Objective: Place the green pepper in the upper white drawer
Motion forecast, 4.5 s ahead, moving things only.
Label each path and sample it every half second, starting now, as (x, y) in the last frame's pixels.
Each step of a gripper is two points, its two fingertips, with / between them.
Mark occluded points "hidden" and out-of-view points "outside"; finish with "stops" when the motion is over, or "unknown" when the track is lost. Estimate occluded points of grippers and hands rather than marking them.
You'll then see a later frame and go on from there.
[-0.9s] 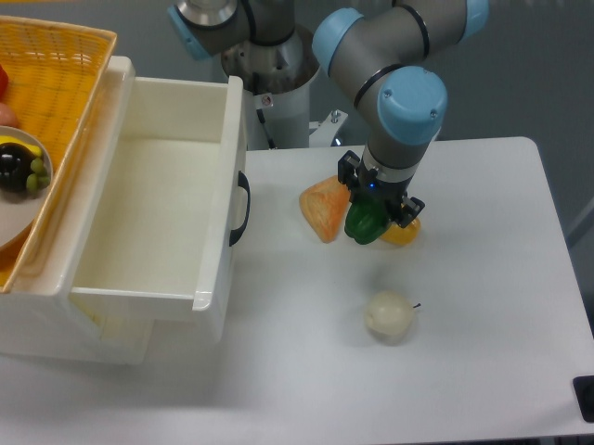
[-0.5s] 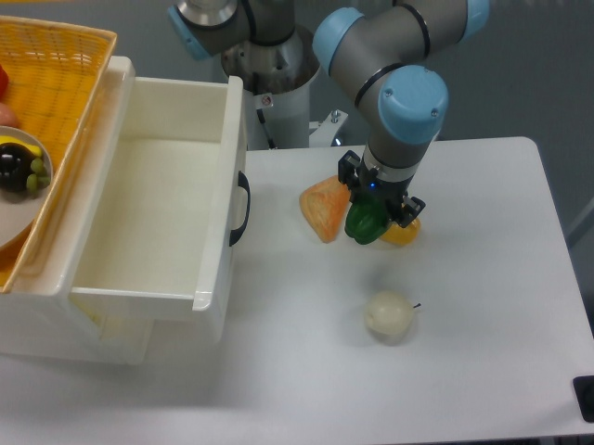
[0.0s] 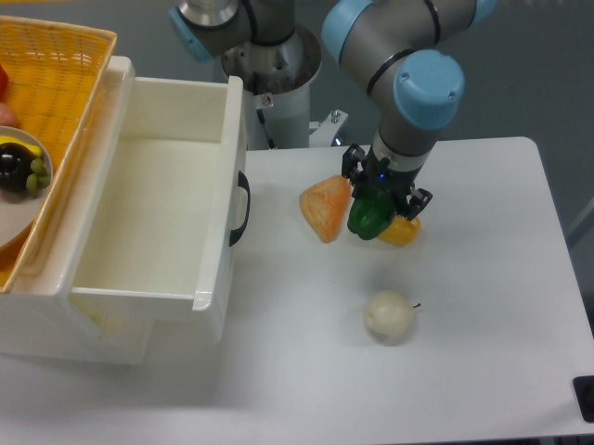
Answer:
green pepper: (370, 213) (367, 207) (355, 193) (319, 167) (272, 150) (235, 156) (201, 179) (169, 203) (137, 212) (105, 221)
gripper: (382, 214)/(364, 202) (379, 212)/(358, 203) (367, 193)/(343, 187) (330, 167)/(304, 163) (281, 149)/(252, 143) (243, 158)/(211, 150) (221, 161)/(188, 151) (221, 174)/(159, 153) (224, 174)/(162, 153) (289, 180)/(227, 163)

